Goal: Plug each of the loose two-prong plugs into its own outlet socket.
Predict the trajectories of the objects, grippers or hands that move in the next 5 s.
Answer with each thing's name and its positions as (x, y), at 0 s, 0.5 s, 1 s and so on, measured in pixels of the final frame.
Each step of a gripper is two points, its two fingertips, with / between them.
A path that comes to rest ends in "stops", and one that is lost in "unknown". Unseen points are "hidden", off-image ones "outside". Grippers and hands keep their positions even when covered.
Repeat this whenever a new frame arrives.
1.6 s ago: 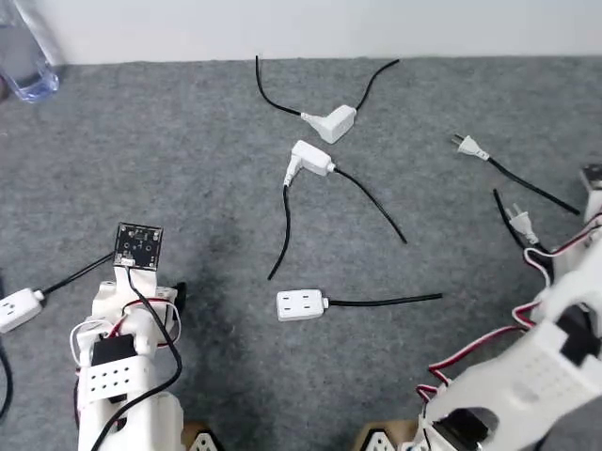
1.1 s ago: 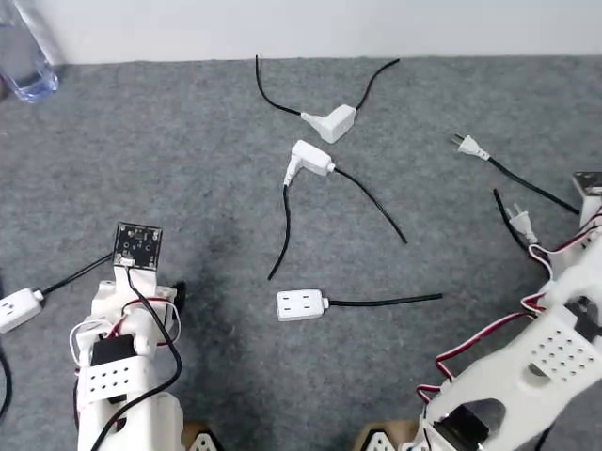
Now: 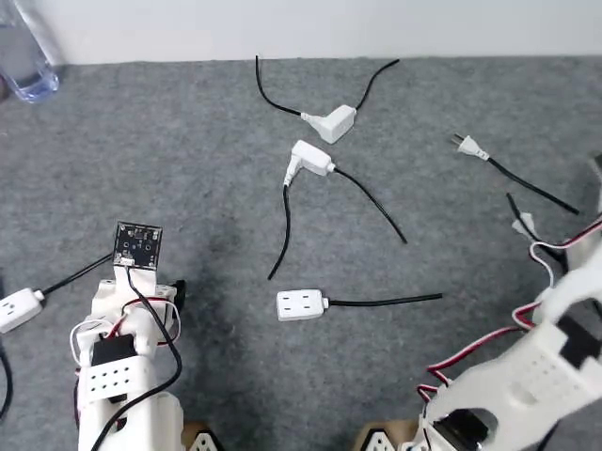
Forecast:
white two-prong plug with black cord: (549, 260) hidden hidden (407, 245) (380, 246) (381, 241) (377, 239) stops
right gripper: (558, 270)/(564, 261) (520, 273)/(528, 265) (483, 276)/(491, 269) (410, 263)/(419, 257) (385, 266)/(393, 258) (389, 263)/(398, 255) (387, 262)/(396, 254) (385, 261)/(395, 252) (382, 264)/(400, 247) (386, 264)/(403, 248) (388, 265)/(402, 250)

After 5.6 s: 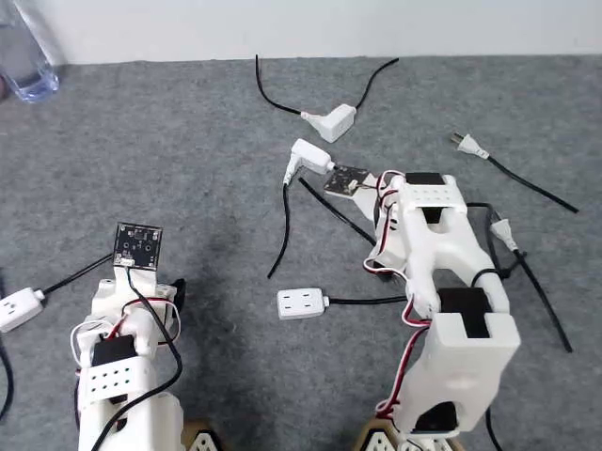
white two-prong plug with black cord: (372, 240) (402, 216) (442, 218) (463, 235) (465, 243) (453, 251) stops
right gripper: (392, 263)/(400, 256) (406, 243)/(415, 239) (430, 239)/(438, 243) (437, 250)/(445, 258) (437, 253)/(445, 263) (431, 257)/(442, 269) (446, 259)/(460, 278) (455, 266)/(477, 275) (455, 271)/(473, 267) (450, 273)/(457, 259) (446, 274)/(440, 251)

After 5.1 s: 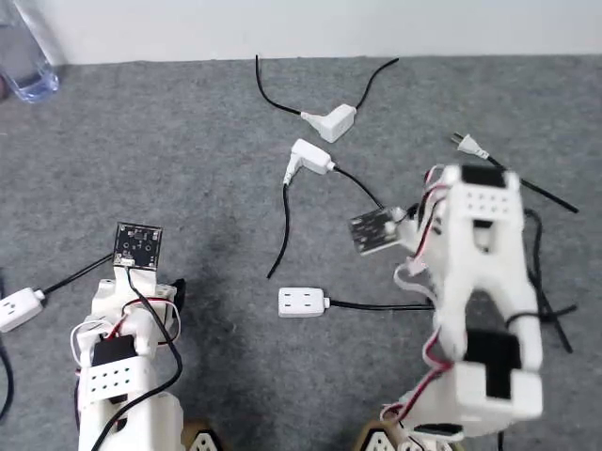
white two-prong plug with black cord: (453, 251) (457, 255) (458, 257) (460, 257) (458, 263) (448, 262) (437, 261) (431, 260) stops
right gripper: (445, 274)/(436, 250) (443, 277)/(433, 253) (443, 277)/(434, 256) (447, 276)/(437, 256) (431, 287)/(421, 264) (419, 282)/(412, 260) (408, 276)/(402, 255) (402, 273)/(398, 252) (406, 272)/(402, 250) (412, 270)/(408, 248) (412, 272)/(408, 250)

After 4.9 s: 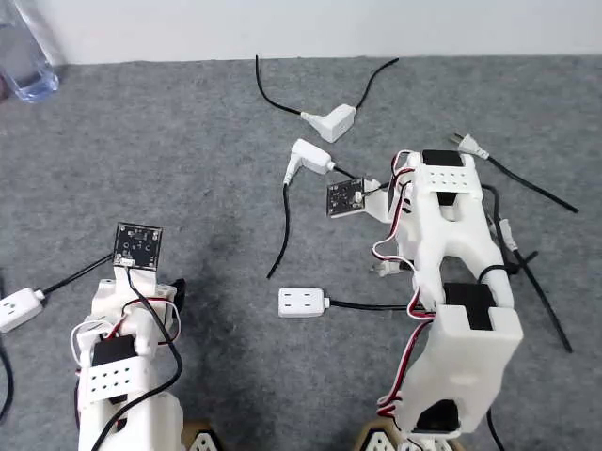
right gripper: (413, 271)/(408, 249) (405, 278)/(401, 256) (395, 277)/(390, 257) (395, 268)/(391, 247) (396, 264)/(392, 244) (401, 267)/(397, 246) (406, 273)/(401, 249) (405, 275)/(400, 251) (405, 269)/(402, 254) stops

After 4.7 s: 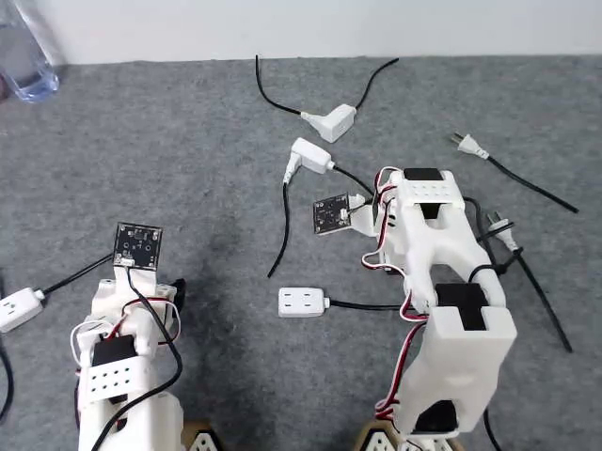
white two-prong plug with black cord: (429, 251) (429, 254) (421, 267) (400, 283) (382, 284) (364, 278) (346, 268) (327, 249) (325, 244) (327, 261) (330, 279)
left gripper: (175, 284)/(182, 281) (175, 284)/(182, 281) (179, 283)/(187, 280) (188, 264)/(209, 255) (214, 242)/(255, 227) (253, 249)/(295, 239) (262, 250)/(303, 242) (262, 251)/(302, 242) (261, 252)/(300, 244) (189, 245)/(222, 221) (152, 245)/(181, 215)
right gripper: (404, 266)/(403, 256) (403, 269)/(401, 258) (392, 277)/(390, 267) (366, 286)/(366, 276) (344, 286)/(344, 275) (330, 280)/(329, 268) (318, 278)/(316, 267) (318, 274)/(314, 264) (317, 274)/(313, 264) (314, 282)/(312, 271) (307, 291)/(306, 280)

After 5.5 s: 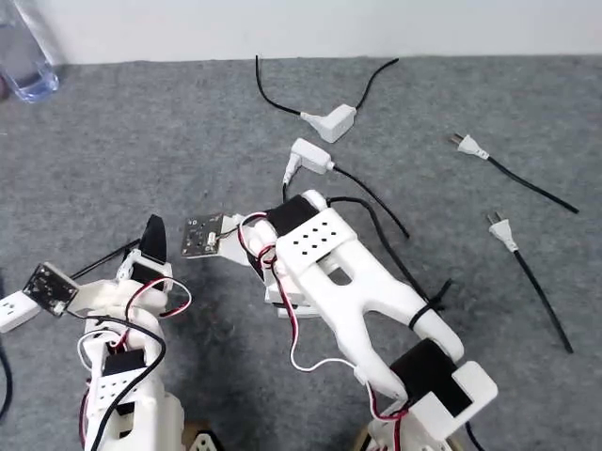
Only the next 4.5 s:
white two-prong plug with black cord: (334, 295) (335, 296) (336, 300) (337, 303) (423, 257) (414, 268) (405, 276) stops
right gripper: (300, 301)/(299, 289) (306, 301)/(304, 289) (305, 305)/(303, 295) (306, 306)/(304, 296) (388, 261)/(388, 250) (386, 270)/(385, 259) (383, 281)/(381, 270) (381, 284)/(379, 268) (375, 286)/(372, 264) (372, 285)/(368, 261)

